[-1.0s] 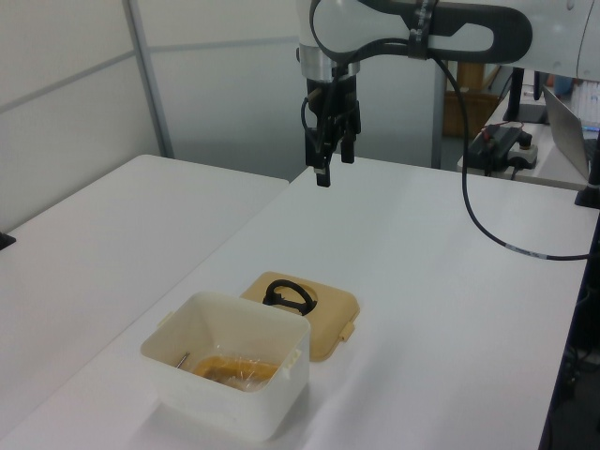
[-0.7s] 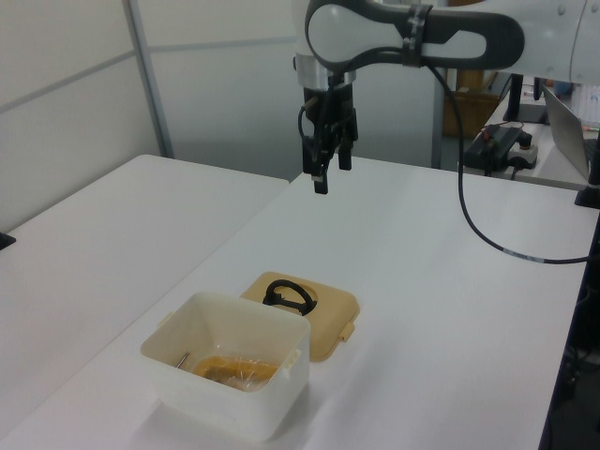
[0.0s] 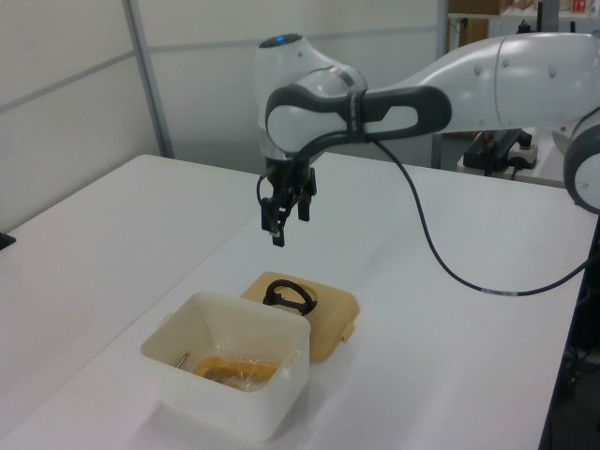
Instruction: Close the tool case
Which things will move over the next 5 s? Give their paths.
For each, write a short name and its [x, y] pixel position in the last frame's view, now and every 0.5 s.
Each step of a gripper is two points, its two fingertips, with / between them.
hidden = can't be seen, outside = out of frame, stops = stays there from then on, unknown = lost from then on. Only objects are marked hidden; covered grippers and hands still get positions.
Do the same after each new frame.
tan case lid with black handle: [293, 314] [293, 314] [293, 314] [293, 314] [293, 314] [301, 301] [312, 277] [306, 260] [286, 279] [260, 286] [236, 317]
gripper: [304, 221]/[281, 244] [302, 246]/[280, 270] [297, 262]/[273, 287] [293, 282]/[273, 306] [288, 292]/[280, 301] [295, 279]/[293, 282] [310, 241]/[308, 244] [304, 227]/[301, 230] [282, 248]/[279, 251] [256, 249]/[252, 252] [234, 279]/[230, 283]

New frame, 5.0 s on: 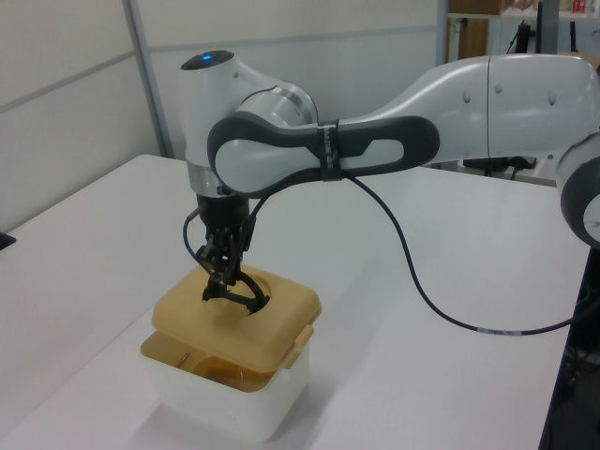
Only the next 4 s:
tan case lid with black handle: [236, 316] [227, 335] stops
gripper: [235, 277]/[231, 281] [222, 299]/[218, 303] [225, 296]/[211, 310] [247, 268]/[218, 299] [307, 200]/[279, 228] [334, 186]/[308, 212] [346, 180]/[320, 205] [358, 164]/[331, 187] [361, 160]/[334, 183]

